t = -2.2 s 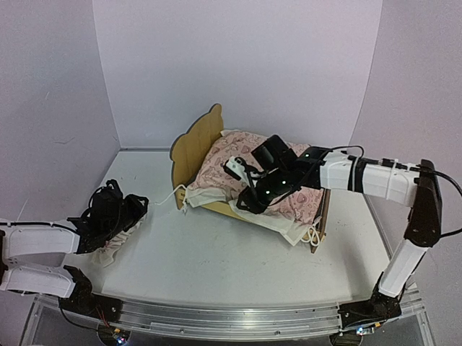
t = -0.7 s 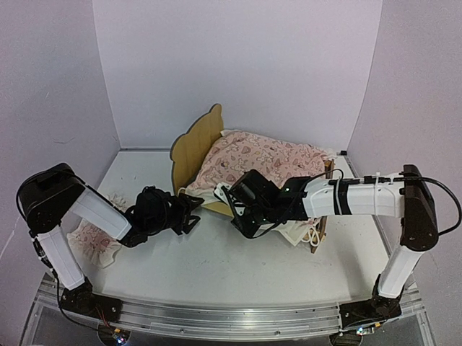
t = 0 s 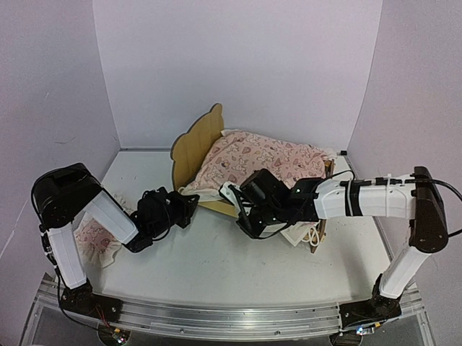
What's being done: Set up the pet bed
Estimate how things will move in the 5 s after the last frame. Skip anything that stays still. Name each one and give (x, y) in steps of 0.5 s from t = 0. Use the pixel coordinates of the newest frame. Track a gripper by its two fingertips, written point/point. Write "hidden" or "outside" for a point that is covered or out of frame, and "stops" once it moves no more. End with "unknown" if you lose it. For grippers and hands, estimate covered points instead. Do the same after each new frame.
wooden pet bed frame: (244, 182) (244, 182) (244, 182) (244, 182) (244, 182) (242, 184) (231, 190) (227, 192) stops
large pink cushion with white frill and ties: (259, 182) (258, 182) (258, 182) (256, 184) (256, 185) (253, 186) (236, 194) (231, 196) stops
robot's left gripper: (198, 197)/(198, 197) (183, 200)/(183, 199) (181, 199)/(181, 199) (181, 210)/(182, 210) (168, 203)/(176, 193) (160, 200)/(172, 191) (161, 184)/(176, 176) (167, 189)/(182, 181) (192, 207)/(203, 208) (224, 229)/(235, 238) (249, 233)/(261, 245)
robot's right gripper: (241, 220)/(241, 220) (255, 217)/(255, 217) (258, 210)/(258, 210) (246, 246)/(252, 242) (323, 175)/(344, 179) (321, 208)/(327, 210) (283, 225)/(297, 228) (267, 225)/(275, 216) (254, 256)/(259, 245) (233, 226)/(245, 219) (271, 187)/(287, 183)

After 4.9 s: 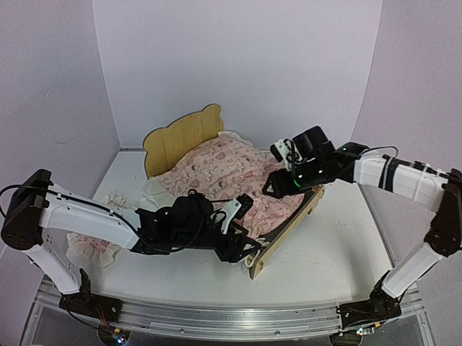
large pink cushion with white frill and ties: (231, 195) (231, 195) (231, 195) (230, 186) (230, 185) stops
robot's left gripper: (248, 233)/(259, 246) (255, 230)/(265, 240) (249, 234)/(251, 237) (230, 206)/(230, 207) (224, 192)/(224, 193) (215, 189)/(220, 190) (205, 191)/(221, 195) (206, 208)/(210, 209) (201, 203)/(202, 204) (200, 198)/(200, 198) (199, 196)/(200, 196)
robot's right gripper: (262, 192)/(278, 190) (280, 205)/(292, 200) (282, 205)/(293, 200) (262, 213)/(268, 210) (246, 221)/(250, 220) (246, 198)/(253, 199) (237, 196)/(244, 195) (237, 202)/(247, 200) (232, 205)/(241, 203) (219, 220)/(227, 218) (217, 221)/(223, 216)

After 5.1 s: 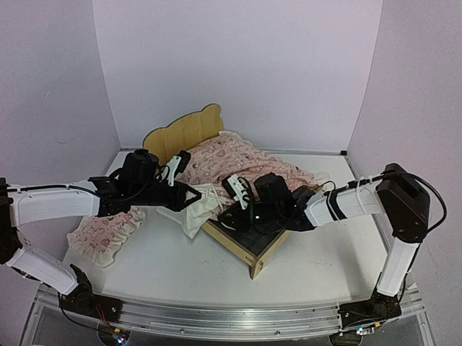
robot's right gripper: (219, 219)/(220, 218) (230, 205)/(231, 205) (232, 219)/(232, 219) (233, 229)/(234, 230) (228, 225)/(228, 225) (224, 221)/(224, 221) (233, 220)/(233, 220) (235, 227)/(235, 227) (234, 230)/(234, 230) (231, 240)/(236, 239) (228, 233)/(243, 231)

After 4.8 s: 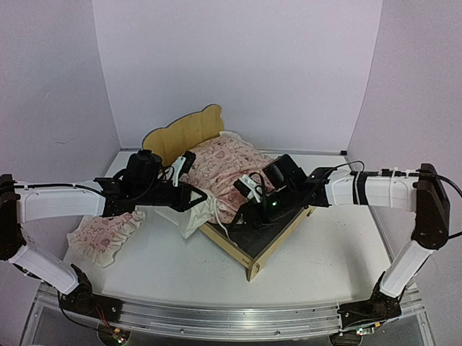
large pink cushion with white frill and ties: (229, 183) (229, 183) (229, 183) (229, 183) (230, 184) (230, 185) (230, 185) (230, 185) (230, 185) (228, 193) (226, 196)
robot's left gripper: (205, 196)/(206, 196) (206, 196)/(207, 197) (207, 197)/(207, 198) (208, 197)/(208, 197) (210, 202)/(211, 202) (206, 212)/(207, 212) (207, 213)/(208, 213) (208, 214)/(208, 214) (207, 214)/(208, 214) (196, 223)/(204, 230) (190, 238)/(196, 244)
robot's right gripper: (230, 230)/(241, 230) (214, 243)/(231, 236) (213, 251)/(227, 243) (213, 255)/(227, 250) (213, 256)/(231, 249) (220, 251)/(236, 241) (207, 222)/(216, 221) (207, 224)/(216, 224) (210, 227)/(210, 227) (220, 259)/(220, 259) (229, 270)/(240, 267)

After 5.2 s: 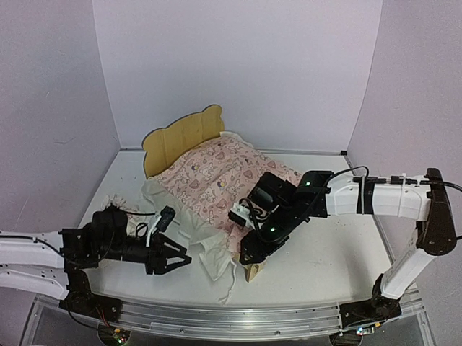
wooden pet bed frame: (226, 193) (226, 192) (227, 191) (227, 188) (227, 186) (225, 186) (226, 185) (233, 183) stops
large pink cushion with white frill and ties: (226, 197) (226, 196) (227, 195) (227, 192) (227, 190) (225, 188) (226, 186) (234, 184) (238, 184) stops
robot's left gripper: (186, 252)/(190, 260) (190, 264)/(194, 272) (208, 256)/(213, 266) (217, 238)/(227, 247) (218, 227)/(229, 235) (230, 248)/(230, 248) (238, 266)/(238, 267) (236, 277)/(236, 277) (231, 279)/(231, 280) (232, 278)/(232, 279) (230, 273)/(230, 274)
robot's right gripper: (242, 262)/(254, 254) (240, 256)/(246, 250) (244, 247)/(246, 246) (242, 242)/(244, 241) (241, 239)/(243, 237) (237, 236)/(239, 235) (238, 240)/(240, 239) (241, 225)/(243, 224) (238, 229)/(246, 225) (249, 257)/(259, 250) (237, 276)/(245, 265)

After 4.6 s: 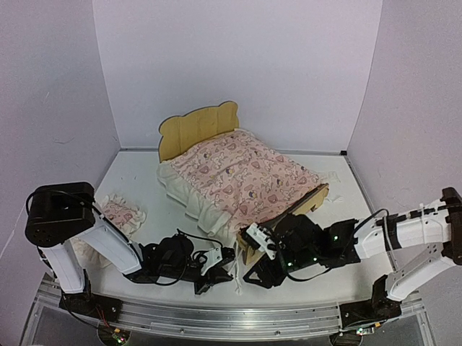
robot's left gripper: (232, 277)/(232, 278) (229, 273)/(229, 274) (229, 275)/(229, 275) (230, 276)/(230, 277) (228, 277)/(228, 277) (228, 278)/(228, 278) (219, 266)/(221, 277) (239, 253)/(242, 258) (239, 257)/(243, 259) (244, 255)/(244, 255) (232, 253)/(233, 254)
robot's right gripper: (244, 279)/(254, 269) (236, 279)/(244, 265) (241, 276)/(241, 261) (231, 273)/(229, 260) (227, 273)/(226, 269) (227, 272)/(226, 270) (234, 273)/(234, 272) (232, 273)/(232, 273) (231, 273)/(232, 273) (232, 273)/(232, 273) (236, 258)/(237, 258)

